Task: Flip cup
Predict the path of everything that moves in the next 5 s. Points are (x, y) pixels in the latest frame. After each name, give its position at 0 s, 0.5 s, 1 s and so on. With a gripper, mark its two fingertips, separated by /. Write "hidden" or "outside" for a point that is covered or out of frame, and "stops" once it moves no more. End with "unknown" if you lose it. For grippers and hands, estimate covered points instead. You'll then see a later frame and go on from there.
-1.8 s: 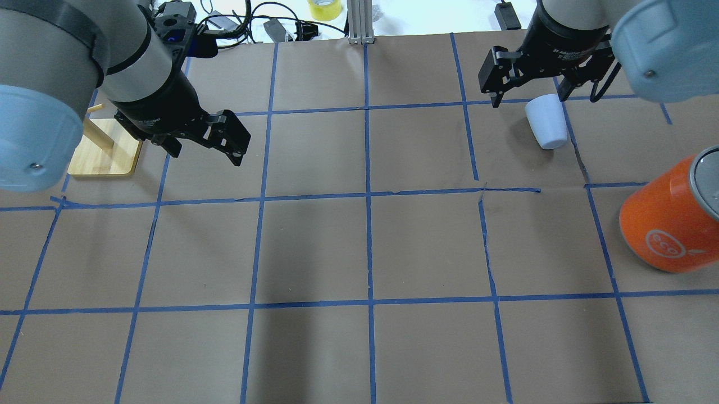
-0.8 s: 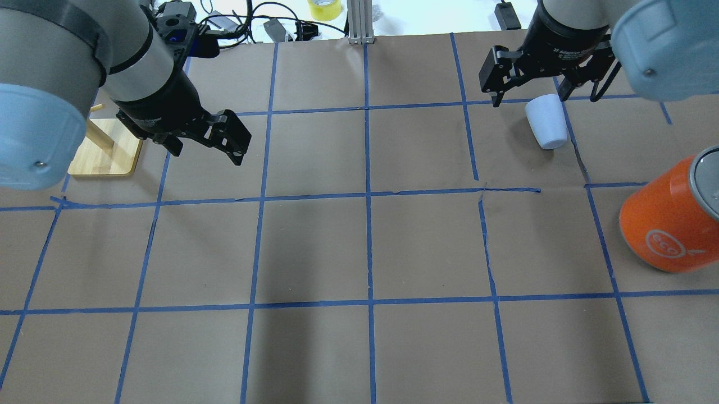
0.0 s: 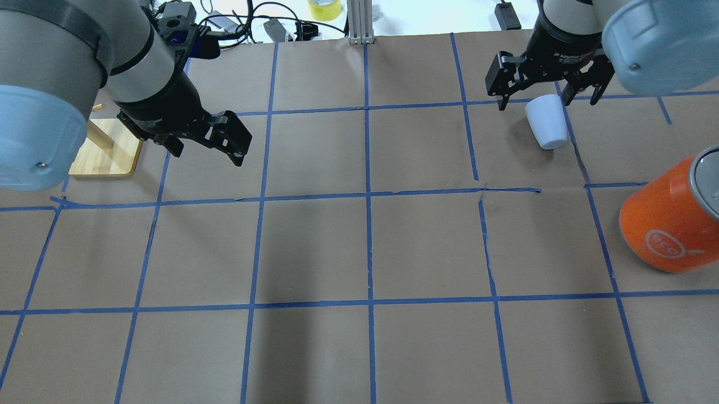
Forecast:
pale blue cup: (547, 121) (547, 121) (547, 121) (548, 122) (535, 123) (500, 123) (465, 123) (430, 126) (393, 134) (355, 142) (342, 155)
robot's right gripper: (504, 104)/(562, 100) (527, 97)/(578, 95) (550, 102)/(594, 104) (534, 112)/(572, 117) (532, 120)/(567, 124) (528, 120)/(560, 122) (471, 127)/(500, 116) (415, 138)/(437, 116) (381, 149)/(387, 119) (358, 155)/(357, 126) (348, 168)/(345, 139)

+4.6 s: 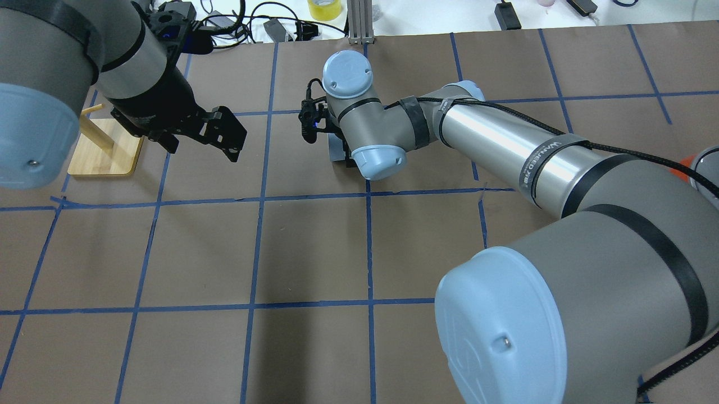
pale blue cup: (349, 144) (342, 156) (341, 163) stops
robot's left gripper: (179, 150)/(235, 156) (179, 150)/(235, 157) (180, 151)/(236, 158) (180, 151)/(237, 158) (181, 151)/(236, 159) (157, 136)/(212, 143) (143, 134)/(200, 132) (161, 163)/(213, 144) (206, 174)/(240, 139) (283, 166)/(289, 126) (328, 156)/(319, 122)
robot's right gripper: (355, 157)/(354, 129) (347, 169)/(345, 140) (345, 179)/(342, 150) (347, 183)/(344, 147) (365, 168)/(363, 132) (411, 131)/(417, 92) (465, 107)/(489, 68) (484, 101)/(530, 73) (493, 96)/(550, 84) (492, 91)/(553, 90) (491, 85)/(553, 87)

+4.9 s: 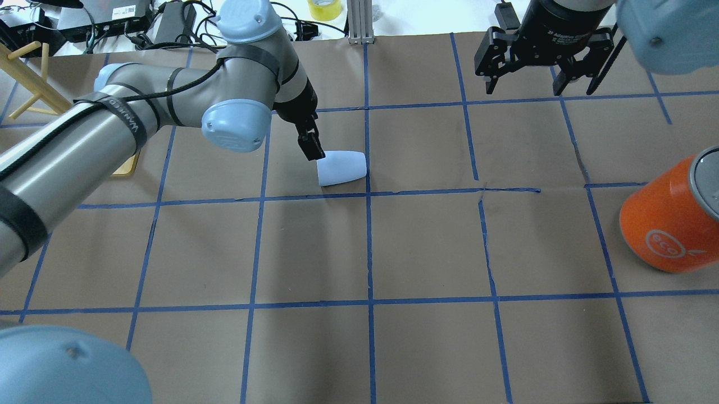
pale blue cup: (340, 167) (340, 167) (340, 167) (340, 167) (341, 167) (342, 160) (336, 147) (309, 140) (262, 135) (215, 132) hidden
robot's left gripper: (319, 156)/(312, 121) (331, 162)/(321, 131) (341, 172)/(330, 141) (338, 180)/(330, 149) (330, 188)/(324, 158) (331, 182)/(325, 154) (324, 166)/(321, 137) (293, 158)/(295, 127) (246, 149)/(257, 119) (180, 133)/(207, 113) (141, 116)/(173, 103)

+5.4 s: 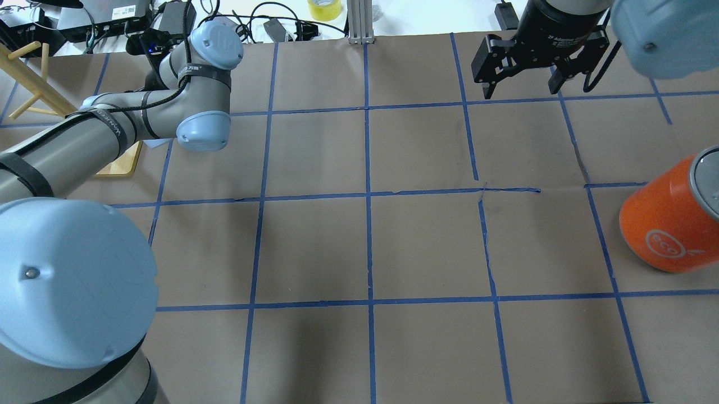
pale blue cup: (161, 122) hidden hidden hidden hidden hidden (192, 110) (192, 112) (194, 114) (199, 116) (203, 119)
robot's left gripper: (121, 113)/(154, 104) (111, 112)/(143, 104) (125, 113)/(154, 103) (161, 123)/(185, 107) (162, 119)/(183, 101) (171, 111)/(189, 91) (181, 116)/(195, 94) (181, 119)/(195, 97) (176, 117)/(191, 96) (183, 127)/(200, 102) (190, 119)/(209, 95)

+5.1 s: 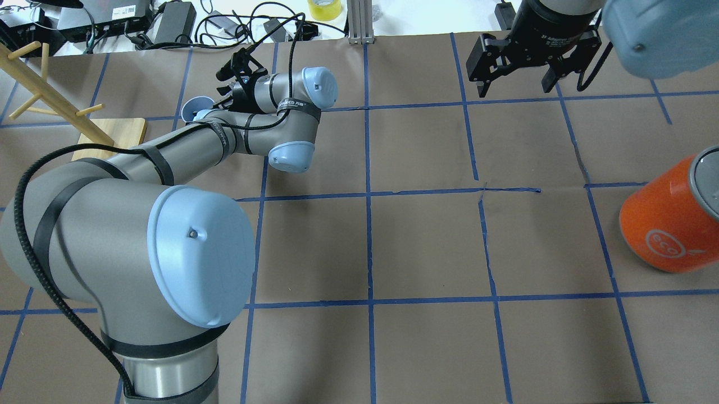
robot's left gripper: (195, 116)/(216, 92) (217, 105)/(244, 82) (208, 76)/(247, 57) (210, 92)/(257, 73) (184, 135)/(242, 120) (145, 138)/(206, 126) (124, 130)/(184, 117) (131, 126)/(188, 113) (146, 115)/(201, 100) (150, 121)/(204, 107) (152, 123)/(206, 109)

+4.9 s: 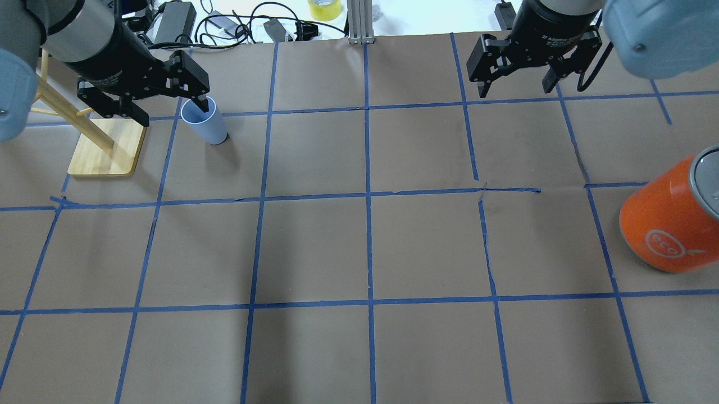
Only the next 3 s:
robot's left gripper: (151, 122)/(205, 108) (144, 124)/(200, 112) (140, 127)/(197, 116) (141, 128)/(198, 117) (142, 129)/(198, 118) (144, 133)/(200, 122) (146, 137)/(202, 126)

